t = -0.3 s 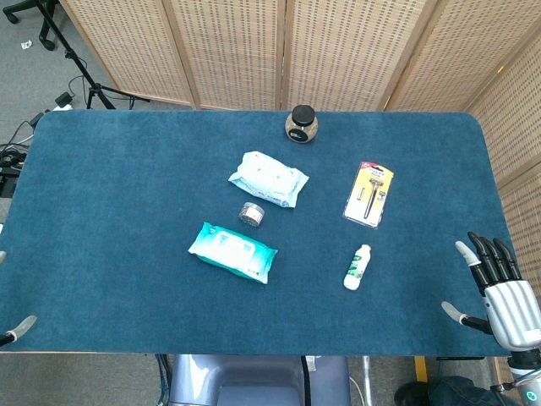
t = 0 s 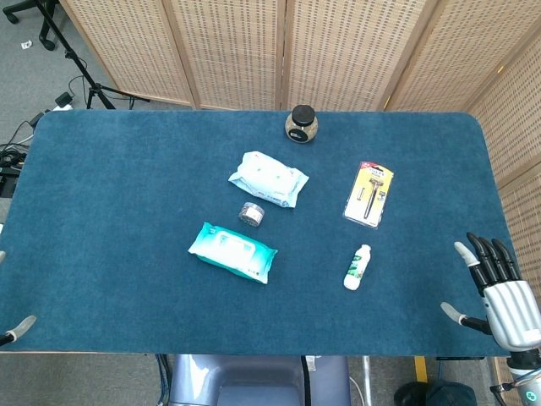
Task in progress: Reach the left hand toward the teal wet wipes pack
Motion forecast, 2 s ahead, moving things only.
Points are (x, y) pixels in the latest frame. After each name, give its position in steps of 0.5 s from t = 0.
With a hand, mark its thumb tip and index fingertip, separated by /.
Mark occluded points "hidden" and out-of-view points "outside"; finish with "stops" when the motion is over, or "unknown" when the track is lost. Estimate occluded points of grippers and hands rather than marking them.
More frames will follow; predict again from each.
left hand: (35, 317)/(3, 253) (52, 293)/(50, 225) (102, 265)/(122, 205) (186, 247)/(211, 203) (221, 248)/(245, 209)
right hand: (442, 304)/(456, 244) (444, 302)/(459, 241) (446, 297)/(463, 236) (449, 290)/(467, 229) (451, 288)/(470, 227)

